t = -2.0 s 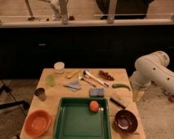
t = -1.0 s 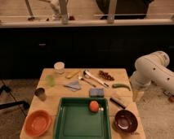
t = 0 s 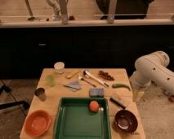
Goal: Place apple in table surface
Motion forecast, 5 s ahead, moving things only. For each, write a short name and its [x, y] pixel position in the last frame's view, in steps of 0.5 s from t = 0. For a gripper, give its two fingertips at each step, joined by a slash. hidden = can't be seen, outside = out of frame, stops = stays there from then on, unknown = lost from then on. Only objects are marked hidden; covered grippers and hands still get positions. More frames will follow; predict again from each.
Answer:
robot's right gripper: [135, 101]/[130, 81] [135, 101]/[130, 81] [135, 101]/[130, 81] [135, 103]/[126, 83] [133, 106]/[115, 90] [131, 107]/[110, 95] [124, 107]/[104, 96] [112, 109]/[92, 100] [105, 109]/[84, 103] [100, 109]/[80, 105] [99, 109]/[80, 106]

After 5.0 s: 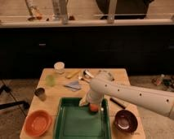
red apple: [94, 106] [94, 106] [94, 106] [94, 106] [94, 106] [94, 106] [94, 106] [92, 103] [88, 98] [83, 92] [76, 91]
robot's right gripper: [99, 109]/[80, 106] [99, 108]/[80, 106] [101, 107]/[83, 105] [102, 108]/[84, 106] [98, 108]/[89, 107] [94, 107]/[93, 107] [94, 107]/[93, 107] [93, 104]/[91, 104] [88, 99]/[87, 99] [83, 93]/[81, 93] [77, 91]/[75, 91]

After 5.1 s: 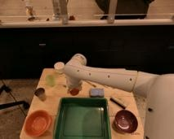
red apple: [74, 91] [75, 91] [72, 90] [65, 90] [60, 91] [57, 92] [57, 92] [59, 93] stops
robot's right gripper: [74, 91]/[73, 91] [74, 91]/[73, 91] [73, 91]/[72, 91] [65, 90]/[64, 90] [59, 91]/[58, 91] [56, 92]/[55, 93] [57, 93]/[55, 93] [58, 93]/[57, 93] [60, 93]/[56, 94] [65, 91]/[52, 96] [66, 90]/[50, 97]

